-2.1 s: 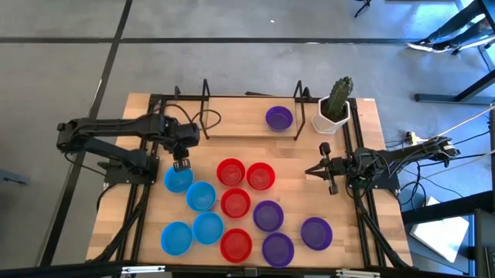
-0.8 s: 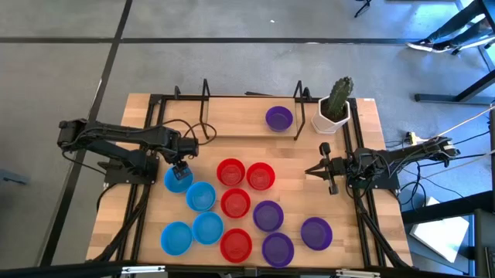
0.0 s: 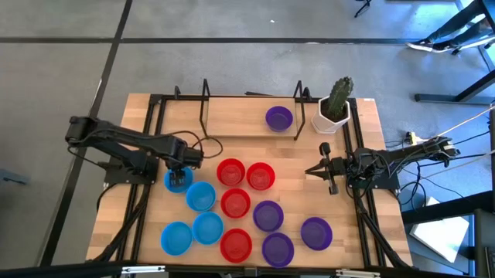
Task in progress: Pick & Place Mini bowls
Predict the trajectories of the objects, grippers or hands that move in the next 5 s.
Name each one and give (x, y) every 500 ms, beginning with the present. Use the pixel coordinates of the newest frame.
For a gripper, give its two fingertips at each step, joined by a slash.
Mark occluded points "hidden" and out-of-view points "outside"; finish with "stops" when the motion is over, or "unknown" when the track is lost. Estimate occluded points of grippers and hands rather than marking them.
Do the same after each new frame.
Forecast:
blue mini bowl: (178, 178) (178, 178) (178, 178) (178, 178) (178, 178) (180, 180) (182, 176) (190, 185) (200, 171) (210, 151) (220, 128)
robot's left gripper: (178, 163)/(179, 174) (181, 163)/(181, 173) (181, 160)/(182, 171) (185, 161)/(186, 171) (184, 163)/(185, 171) (183, 168)/(183, 169) (184, 163)/(184, 163) (190, 178)/(190, 178) (204, 182)/(204, 182) (210, 154)/(210, 154) (216, 114)/(216, 114)

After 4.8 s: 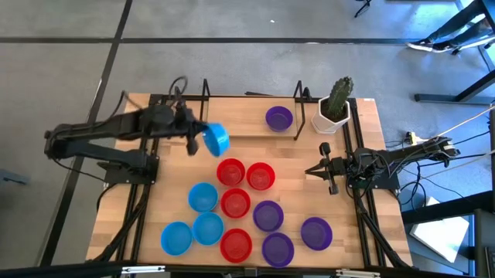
blue mini bowl: (216, 139) (222, 127) (221, 124) (220, 121) stops
robot's left gripper: (210, 124)/(210, 124) (224, 109)/(225, 109) (219, 114)/(219, 114) (219, 113)/(219, 113) (218, 112)/(218, 112) (219, 111)/(219, 112) (219, 105)/(221, 110) (236, 109)/(236, 114) (206, 148)/(206, 148) (196, 139)/(196, 139) (192, 141)/(192, 141)

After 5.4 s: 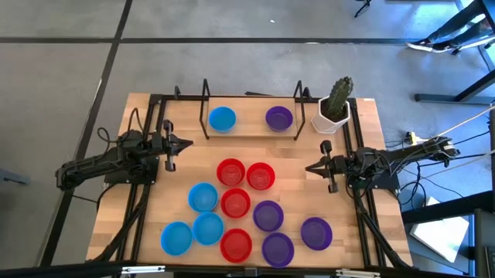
robot's right gripper: (305, 170)/(305, 169) (305, 170)/(305, 169) (305, 169)/(305, 169) (305, 170)/(305, 169) (304, 167)/(304, 166) (304, 167)/(304, 166) (305, 168)/(304, 167) (295, 164)/(295, 163) (261, 162)/(261, 161) (253, 165)/(251, 155) (256, 171)/(253, 161)

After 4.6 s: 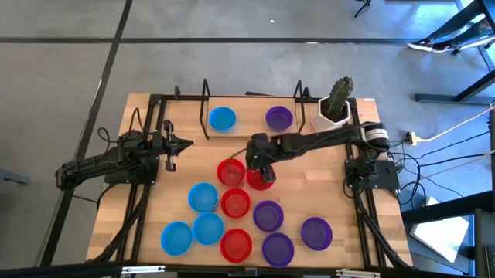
robot's right gripper: (253, 166)/(251, 156) (256, 172)/(254, 161) (256, 172)/(254, 162) (254, 172)/(251, 162) (257, 175)/(254, 164) (255, 175)/(253, 166) (248, 165)/(247, 156) (255, 161)/(253, 153) (255, 166)/(253, 158) stops

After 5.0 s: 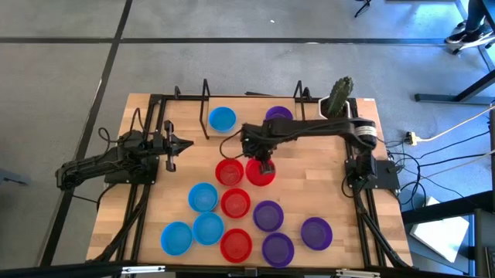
red mini bowl: (261, 171) (275, 175) (290, 175) (293, 179) (293, 180) (293, 180) (289, 174) (272, 144) (254, 113) (247, 103) (247, 105)
robot's right gripper: (254, 158)/(254, 158) (271, 157)/(271, 156) (291, 157)/(291, 157) (292, 165)/(292, 164) (293, 163)/(293, 163) (293, 164)/(292, 163) (290, 160)/(290, 160) (267, 137)/(267, 137) (255, 91)/(255, 91) (256, 89)/(256, 89) (253, 94)/(253, 93)

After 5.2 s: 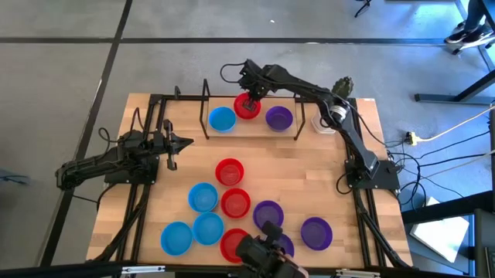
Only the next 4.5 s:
robot's right gripper: (253, 94)/(253, 94) (253, 96)/(254, 95) (253, 92)/(256, 87) (248, 97)/(248, 96) (295, 143)/(295, 143) (300, 164)/(300, 164) (305, 165)/(305, 165) (304, 165)/(304, 165) (304, 165)/(304, 165) (302, 161)/(302, 160)

